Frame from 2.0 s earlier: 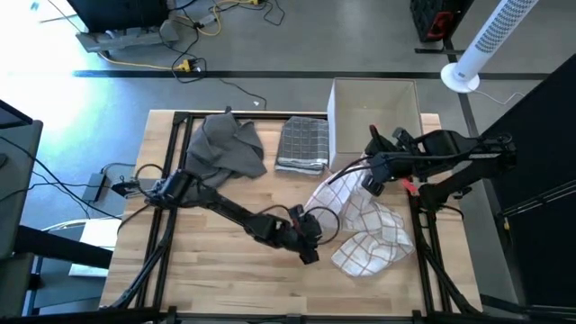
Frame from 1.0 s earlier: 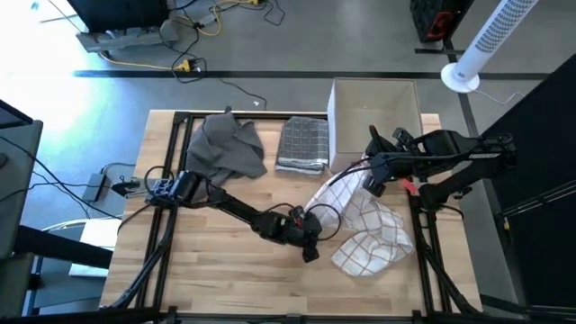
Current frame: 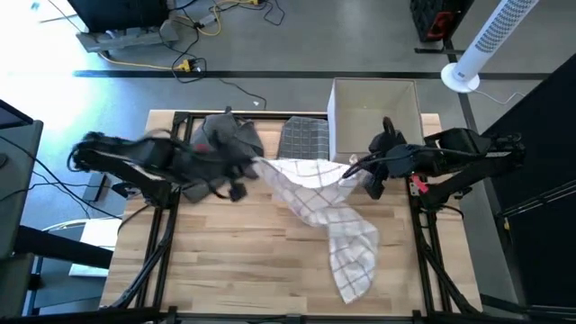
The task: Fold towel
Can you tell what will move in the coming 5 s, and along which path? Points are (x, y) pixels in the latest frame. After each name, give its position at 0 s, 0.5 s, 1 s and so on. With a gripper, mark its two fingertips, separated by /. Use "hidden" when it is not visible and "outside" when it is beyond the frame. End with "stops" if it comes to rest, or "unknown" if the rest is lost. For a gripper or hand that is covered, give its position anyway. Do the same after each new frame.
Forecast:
white checkered towel: (325, 211) (291, 195) (278, 196) (282, 193) (283, 185) (295, 204) (309, 231) (308, 238) (298, 232) (293, 221) (292, 226)
left gripper: (256, 162)/(256, 159) (216, 137)/(215, 134) (204, 150)/(203, 148) (201, 142)/(200, 140) (185, 129)/(184, 126) (174, 157)/(173, 154) (163, 195)/(162, 192) (180, 197)/(179, 194) (214, 175)/(213, 172) (219, 143)/(218, 140) (226, 161)/(225, 158)
right gripper: (359, 168)/(359, 166) (361, 142)/(361, 140) (377, 140)/(377, 137) (393, 146)/(393, 143) (404, 141)/(404, 139) (435, 176)/(435, 173) (471, 221)/(472, 218) (453, 216)/(454, 213) (399, 177)/(399, 175) (382, 161)/(382, 158) (377, 167)/(378, 164)

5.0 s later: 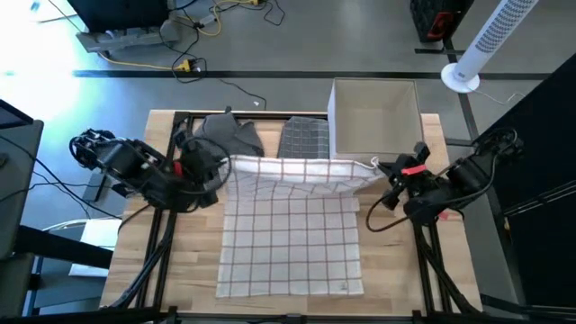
white checkered towel: (292, 226) (291, 236) (291, 242) (290, 244) (290, 245) (290, 247) (290, 249) (290, 251) (290, 251) (290, 253) (292, 257)
left gripper: (226, 161)/(225, 158) (226, 190)/(225, 187) (225, 223)/(225, 220) (223, 238)/(223, 235) (221, 254)/(221, 251) (219, 263)/(221, 259) (219, 265)/(223, 258) (221, 262)/(229, 252) (232, 257)/(239, 247) (236, 251)/(243, 243) (236, 240)/(241, 232)
right gripper: (377, 167)/(378, 164) (371, 187)/(371, 185) (363, 220)/(363, 218) (362, 238)/(362, 235) (361, 255)/(360, 252) (361, 265)/(359, 261) (364, 264)/(360, 256) (364, 260)/(357, 249) (357, 251)/(351, 238) (357, 239)/(351, 226) (361, 231)/(357, 219)

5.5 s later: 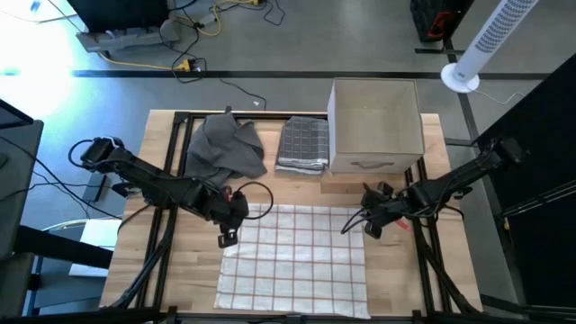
white checkered towel: (293, 260) (293, 260) (293, 260) (293, 260) (293, 259) (293, 259) (291, 256) (293, 236) (299, 240) (305, 244) (305, 246)
left gripper: (235, 229)/(240, 222) (235, 230)/(240, 223) (236, 229)/(241, 222) (241, 221)/(244, 210) (246, 212)/(246, 199) (248, 214)/(247, 200) (247, 212)/(245, 199) (249, 201)/(248, 186) (246, 224)/(246, 214) (243, 247)/(244, 242) (240, 259)/(242, 256)
right gripper: (366, 222)/(363, 212) (363, 216)/(358, 205) (360, 219)/(356, 208) (358, 219)/(354, 209) (355, 220)/(352, 210) (355, 220)/(352, 210) (354, 217)/(352, 211) (360, 197)/(359, 193) (365, 216)/(364, 213) (370, 236)/(369, 232) (371, 247)/(370, 244)

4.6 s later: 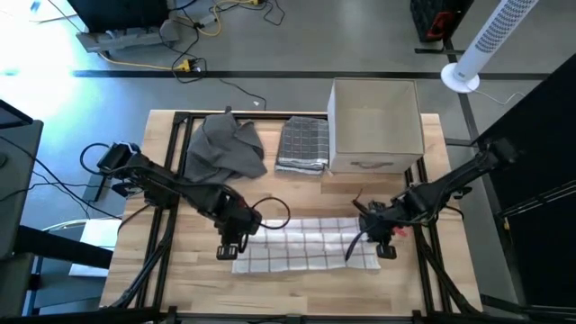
white checkered towel: (306, 245) (305, 247) (306, 247) (308, 248) (308, 248) (307, 246) (309, 241) (308, 241) (308, 241) (309, 240) (318, 232)
left gripper: (242, 251)/(244, 248) (239, 261)/(241, 258) (237, 263)/(239, 260) (236, 262)/(240, 256) (242, 255)/(245, 246) (239, 254)/(242, 246) (243, 258)/(245, 252) (229, 254)/(235, 243) (231, 254)/(236, 244) (232, 253)/(236, 243) (246, 241)/(244, 230)
right gripper: (371, 239)/(370, 236) (371, 249)/(370, 246) (373, 250)/(372, 246) (376, 252)/(373, 245) (362, 245)/(358, 236) (361, 235)/(358, 229) (357, 220)/(355, 214) (363, 214)/(358, 205) (359, 216)/(355, 208) (358, 218)/(355, 213) (364, 204)/(362, 200)

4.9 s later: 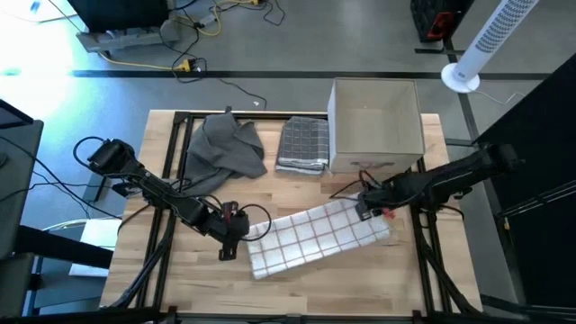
white checkered towel: (316, 235) (328, 222) (316, 226) (305, 229) (301, 237) (301, 236) (298, 236) (297, 234) (297, 233) (294, 236) (293, 237)
left gripper: (243, 242)/(241, 231) (260, 236)/(255, 227) (265, 241)/(259, 230) (269, 247)/(264, 234) (269, 248)/(264, 235) (269, 248)/(264, 235) (265, 247)/(260, 234) (271, 239)/(265, 229) (290, 242)/(284, 231) (274, 258)/(269, 249) (271, 256)/(267, 246)
right gripper: (364, 207)/(362, 203) (365, 190)/(364, 186) (342, 203)/(340, 199) (319, 216)/(317, 212) (292, 233)/(290, 229) (290, 230)/(288, 226) (296, 228)/(292, 221) (324, 225)/(319, 215) (320, 232)/(316, 224) (320, 231)/(315, 223) (315, 227)/(311, 218)

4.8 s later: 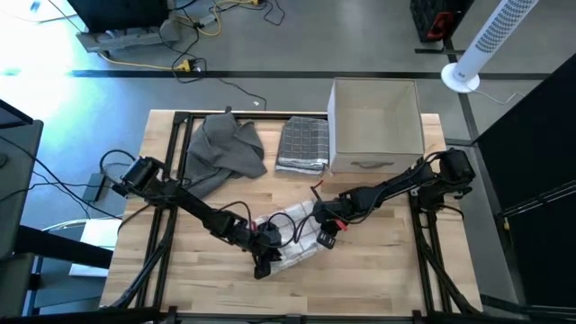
left gripper: (269, 258)/(265, 249) (273, 252)/(268, 242) (270, 256)/(266, 246) (258, 242)/(256, 231) (253, 243)/(251, 232) (255, 251)/(251, 241) (267, 265)/(264, 256) (271, 252)/(265, 243) (277, 197)/(273, 188) (278, 169)/(275, 162) (277, 180)/(275, 172)
right gripper: (320, 230)/(315, 221) (309, 222)/(304, 213) (304, 217)/(301, 209) (310, 218)/(306, 210) (313, 240)/(309, 232) (311, 224)/(307, 216) (308, 214)/(304, 206) (328, 215)/(328, 206) (327, 197)/(328, 192) (333, 170)/(334, 166) (345, 157)/(345, 153)

